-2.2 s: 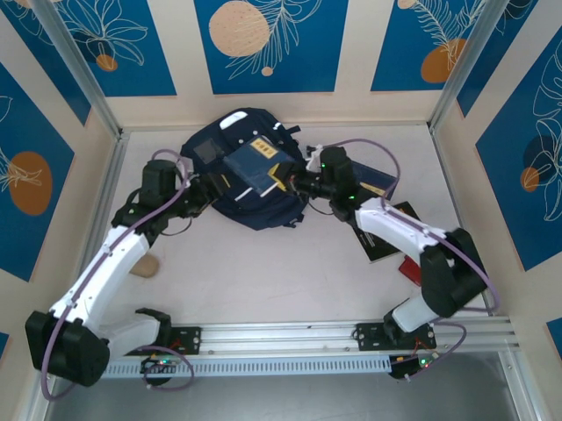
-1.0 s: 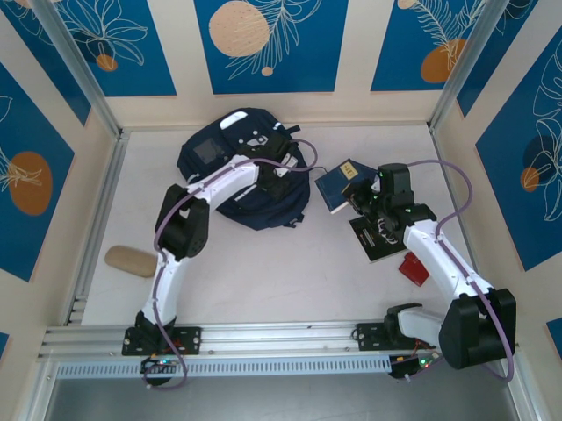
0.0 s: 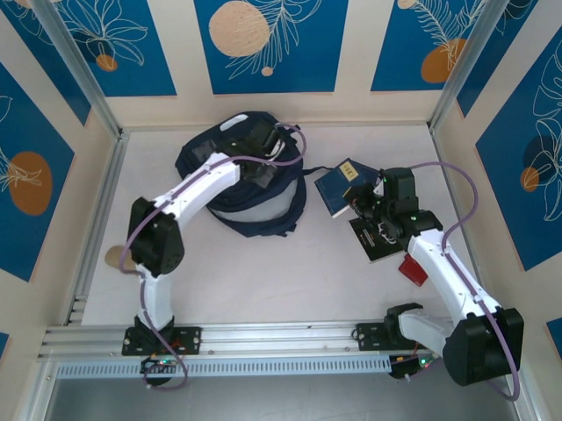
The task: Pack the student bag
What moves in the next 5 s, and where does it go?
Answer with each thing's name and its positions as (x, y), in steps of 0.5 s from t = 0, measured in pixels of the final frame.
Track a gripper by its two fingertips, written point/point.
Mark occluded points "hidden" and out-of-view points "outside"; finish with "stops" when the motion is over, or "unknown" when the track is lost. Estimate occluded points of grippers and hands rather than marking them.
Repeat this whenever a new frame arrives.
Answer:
navy backpack: (243, 174) (247, 182) (252, 189) (252, 191) (251, 192) (220, 199) (210, 200) stops
blue book with yellow label: (343, 188) (310, 194) (273, 186) (255, 184) (249, 190) hidden hidden hidden hidden hidden hidden
black book with antlers: (385, 232) (385, 232) (385, 232) (385, 232) (385, 232) (385, 232) (385, 232) (383, 232) (367, 239) (340, 256) (340, 256)
left gripper: (264, 183)/(262, 185) (256, 176)/(253, 178) (249, 178)/(247, 179) (247, 179)/(244, 180) (245, 180)/(242, 182) (227, 196)/(225, 198) (244, 190)/(236, 205) (248, 190)/(240, 204) (257, 191)/(251, 205) (270, 194)/(263, 208) (293, 205)/(287, 217)
right gripper: (343, 196)/(347, 201) (317, 202)/(320, 207) (279, 192)/(282, 197) (264, 184)/(270, 193) (263, 182)/(275, 196) (303, 205)/(325, 215) (348, 209)/(367, 219) (345, 218)/(368, 226) (328, 231)/(354, 239) (309, 251)/(335, 260) (351, 241)/(371, 263)

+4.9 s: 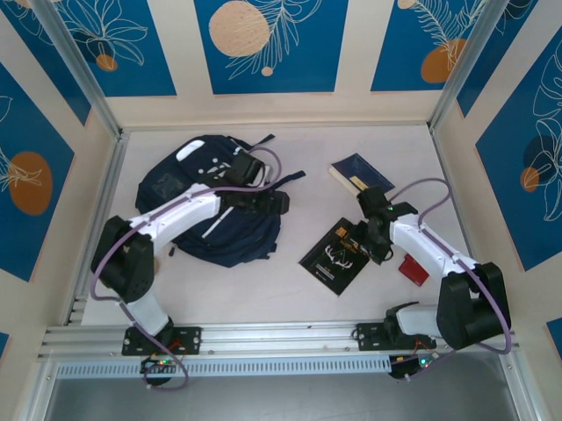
black book with antlers: (340, 256) (340, 256) (328, 249) (323, 246) (322, 246) (321, 246) (320, 241) (305, 214) (287, 197) (284, 191) (279, 186)
left gripper: (287, 201)/(281, 213) (319, 221)/(312, 232) (313, 226)/(307, 236) (312, 228)/(306, 238) (314, 228)/(308, 239) (315, 228)/(309, 238) (313, 224)/(306, 236) (284, 190)/(283, 203) (278, 187)/(276, 195) (278, 182)/(276, 187) (266, 180)/(265, 184)
right gripper: (350, 239)/(371, 261) (356, 251)/(374, 271) (347, 241)/(362, 257) (342, 238)/(354, 252) (339, 239)/(351, 252) (337, 237)/(344, 245) (335, 229)/(338, 233) (316, 200)/(318, 205) (304, 187)/(306, 192) (305, 181)/(307, 185) (307, 177)/(311, 185)

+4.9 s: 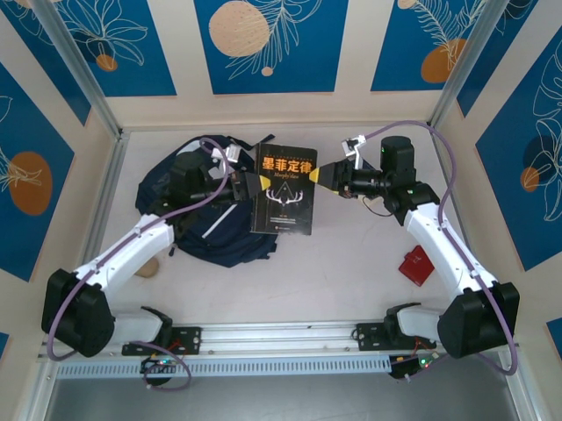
black book with antlers: (284, 189) (258, 175) (252, 163) (251, 150) (250, 155) (255, 160) (302, 156) (331, 162) (335, 166) (336, 168) (340, 170)
left gripper: (270, 182)/(270, 187) (246, 168)/(245, 174) (241, 160)/(241, 165) (240, 150)/(240, 156) (238, 155)/(238, 161) (235, 160)/(235, 176) (243, 166)/(243, 184) (258, 205)/(250, 218) (254, 220)/(243, 228) (249, 223)/(243, 227) (236, 210)/(232, 213)
right gripper: (309, 175)/(312, 180) (297, 184)/(310, 204) (275, 180)/(283, 206) (266, 167)/(271, 196) (269, 162)/(272, 186) (269, 168)/(273, 180) (315, 166)/(318, 174) (343, 172)/(346, 178) (347, 175)/(350, 181) (347, 178)/(350, 184) (351, 180)/(355, 186)

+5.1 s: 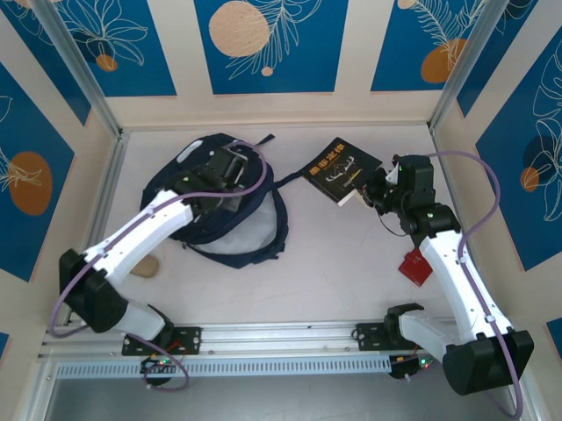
navy backpack: (216, 200) (231, 201) (238, 201) (239, 201) (238, 200) (235, 203) (232, 205) stops
black book with antlers: (341, 170) (305, 196) (270, 205) (245, 195) hidden hidden hidden hidden hidden hidden hidden
left gripper: (233, 207)/(229, 210) (234, 194)/(231, 196) (234, 189)/(230, 192) (231, 190)/(227, 192) (229, 192)/(225, 195) (238, 199)/(233, 207) (246, 206)/(240, 218) (251, 209)/(244, 225) stops
right gripper: (352, 181)/(356, 187) (321, 201)/(325, 207) (285, 206)/(288, 209) (257, 197)/(260, 203) (251, 193)/(257, 205) (284, 189)/(295, 201) (317, 185)/(333, 197) (345, 170)/(364, 186) (335, 158)/(357, 170) (330, 168)/(352, 177) (342, 183)/(363, 192)

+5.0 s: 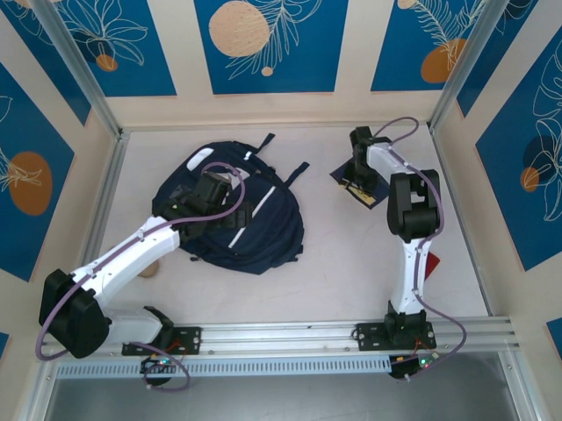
navy book with yellow label: (363, 182) (378, 196) (377, 197) (378, 203) (380, 217) (365, 242) (357, 253) (356, 254) (355, 253) (348, 249) (344, 245)
left gripper: (251, 210)/(244, 226) (251, 210)/(244, 226) (251, 210)/(244, 226) (251, 210)/(244, 226) (252, 210)/(245, 226) (261, 208)/(255, 223) (287, 209)/(280, 222) (332, 219)/(325, 230) (346, 232)/(338, 242) (340, 236)/(333, 246) (337, 237)/(330, 246)
right gripper: (342, 183)/(363, 192) (364, 193)/(387, 208) (355, 179)/(378, 193) (348, 178)/(373, 190) (346, 198)/(373, 206) (327, 227)/(354, 233) (337, 232)/(365, 246) (360, 245)/(382, 268) (363, 251)/(381, 273) (361, 244)/(376, 263) (358, 237)/(371, 255)

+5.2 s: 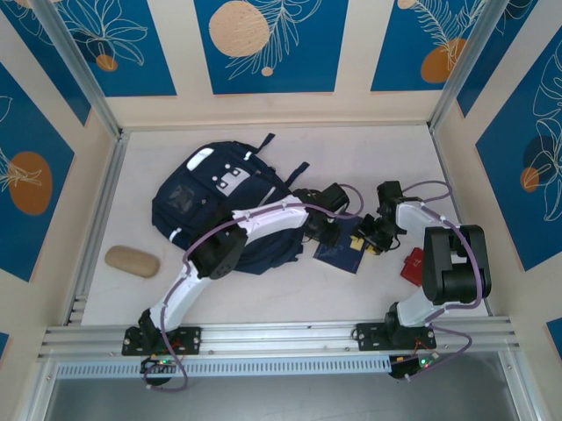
navy book with yellow label: (342, 243) (342, 242) (339, 239) (326, 217) (309, 196) (292, 185) (274, 166) (255, 147) (255, 147) (271, 150) (298, 154)
left gripper: (336, 238)/(328, 246) (337, 237)/(329, 246) (338, 233)/(331, 242) (313, 206)/(309, 218) (292, 185)/(291, 195) (283, 175)/(281, 180) (263, 160)/(262, 165) (243, 145)/(242, 151) (243, 145)/(242, 151) (243, 153)/(243, 163) (242, 166)/(243, 182)
right gripper: (357, 234)/(370, 252) (356, 235)/(366, 248) (355, 230)/(360, 237) (342, 209)/(345, 214) (326, 191)/(329, 194) (314, 181)/(321, 190) (302, 174)/(311, 195) (280, 169)/(283, 197) (271, 160)/(274, 186) (282, 161)/(285, 179) (305, 167)/(309, 175)

